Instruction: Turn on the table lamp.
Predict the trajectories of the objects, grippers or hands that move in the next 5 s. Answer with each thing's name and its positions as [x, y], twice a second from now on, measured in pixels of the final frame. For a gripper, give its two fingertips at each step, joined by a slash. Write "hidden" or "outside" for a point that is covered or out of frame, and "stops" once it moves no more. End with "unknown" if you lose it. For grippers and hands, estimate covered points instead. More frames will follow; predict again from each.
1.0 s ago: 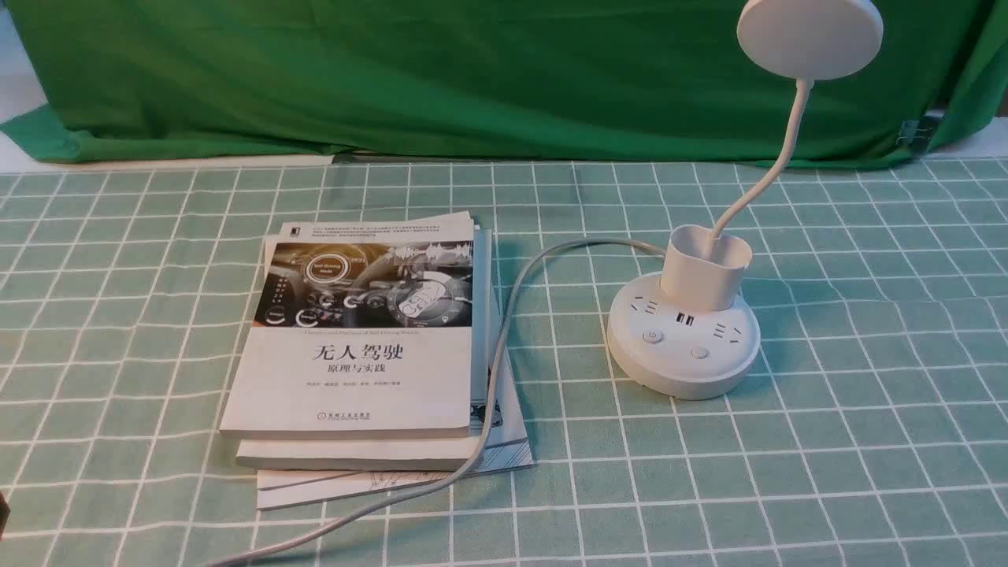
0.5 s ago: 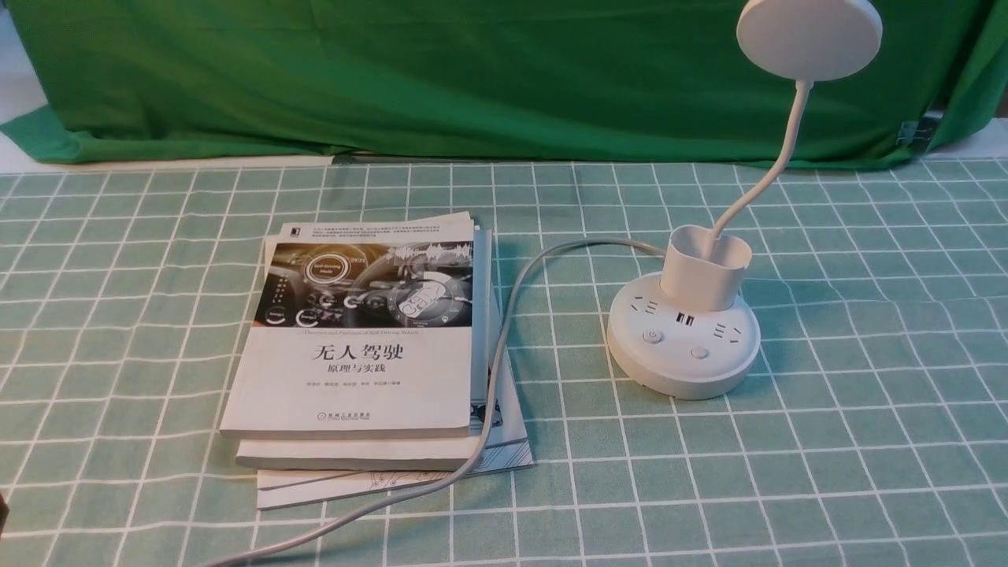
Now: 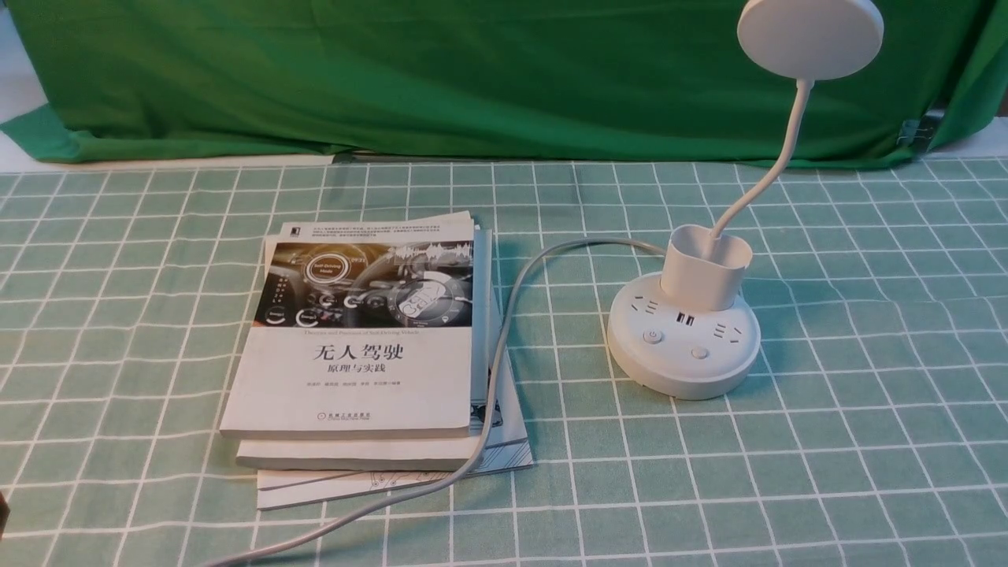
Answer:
robot's right gripper: outside outside outside outside outside [747, 317]/[749, 316] [713, 322]/[716, 321] [705, 335]/[708, 334] [705, 335]/[708, 334] [692, 352]/[695, 351] [700, 336]/[703, 335]

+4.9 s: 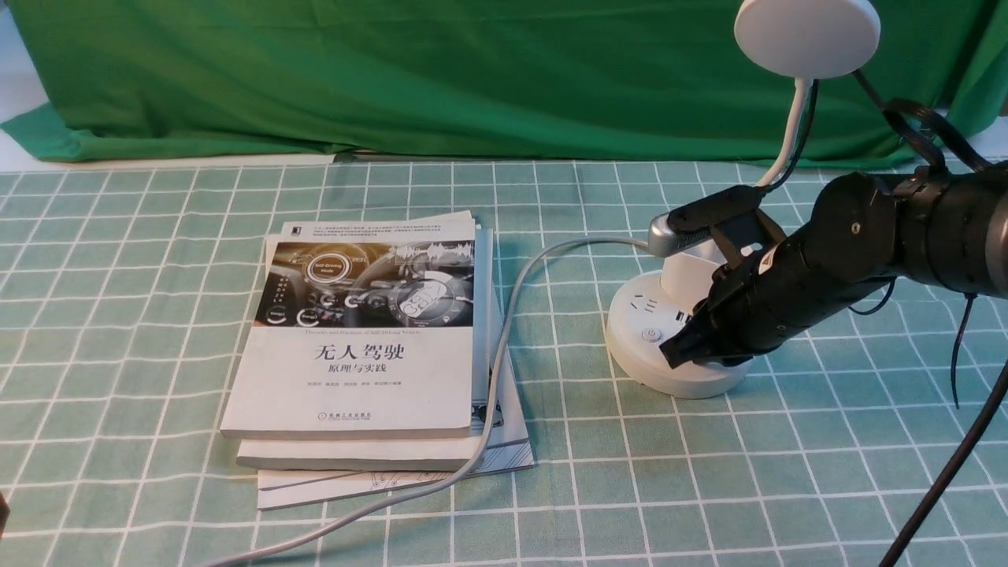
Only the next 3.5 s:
robot's right gripper: [693, 348]/[696, 346] [820, 225]/[825, 223] [952, 337]/[962, 333] outside outside outside stops

